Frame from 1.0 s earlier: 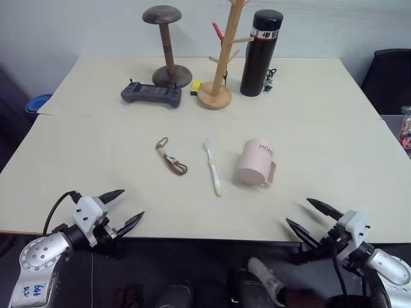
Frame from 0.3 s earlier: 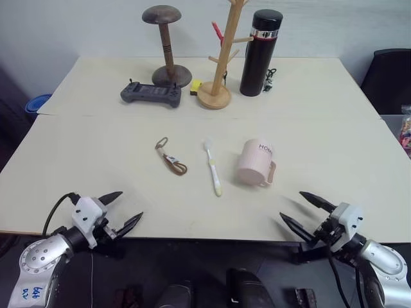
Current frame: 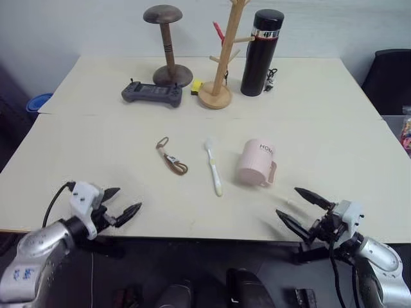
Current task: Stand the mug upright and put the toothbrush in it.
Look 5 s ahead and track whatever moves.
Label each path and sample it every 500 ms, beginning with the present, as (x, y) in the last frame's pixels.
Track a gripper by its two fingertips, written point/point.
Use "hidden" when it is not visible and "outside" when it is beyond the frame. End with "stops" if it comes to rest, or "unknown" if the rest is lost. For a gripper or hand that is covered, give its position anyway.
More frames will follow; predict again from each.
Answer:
brown leather keychain strap: (171, 160) (171, 160) (149, 166) (94, 180) (58, 190) (54, 191) (50, 193) (48, 194) (48, 194) (48, 194) (59, 188)
pink mug: (256, 162) (256, 162) (256, 162) (256, 162) (253, 163) (251, 161) (248, 160) (246, 156) (241, 142) (234, 166) (247, 171)
white and yellow toothbrush: (213, 169) (213, 169) (213, 169) (211, 169) (210, 169) (208, 168) (206, 167) (205, 167) (205, 167) (205, 167) (213, 168)
left gripper: (120, 188)/(142, 203) (151, 152)/(167, 152) (136, 155)/(146, 156) (80, 167)/(92, 164) (48, 167)/(72, 167) (88, 172)/(107, 184) (129, 177)/(142, 202) (150, 180)/(161, 212) (145, 178)/(159, 205) (120, 175)/(139, 196) (109, 176)/(132, 189)
right gripper: (294, 187)/(275, 210) (289, 177)/(270, 203) (287, 177)/(268, 202) (280, 169)/(261, 196) (282, 165)/(264, 192) (274, 165)/(263, 183) (267, 164)/(262, 174) (261, 158)/(259, 162) (262, 130)/(258, 132) (275, 147)/(259, 164) (313, 184)/(298, 213)

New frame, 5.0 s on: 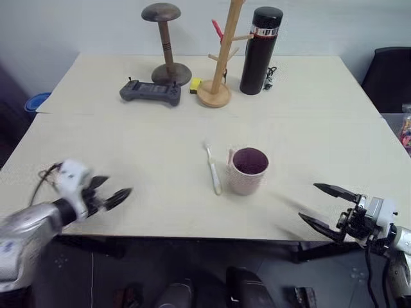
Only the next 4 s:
brown leather keychain strap: (59, 188) (60, 188) (64, 187) (64, 187) (64, 187) (67, 185) (61, 187) stops
white and yellow toothbrush: (213, 168) (213, 168) (213, 167) (214, 164) (214, 164) (214, 164) (196, 154) (228, 153) (260, 153)
left gripper: (109, 176)/(132, 189) (169, 164)/(184, 170) (209, 160)/(216, 159) (198, 127)/(202, 128) (213, 156)/(219, 158) (213, 160)/(220, 158) (202, 145)/(207, 146) (228, 128)/(237, 138) (254, 111)/(266, 130)
right gripper: (313, 184)/(298, 213) (309, 174)/(292, 203) (308, 167)/(288, 198) (318, 174)/(297, 202) (324, 174)/(302, 201) (320, 169)/(298, 198) (319, 169)/(298, 198) (325, 167)/(299, 194) (331, 164)/(301, 190)

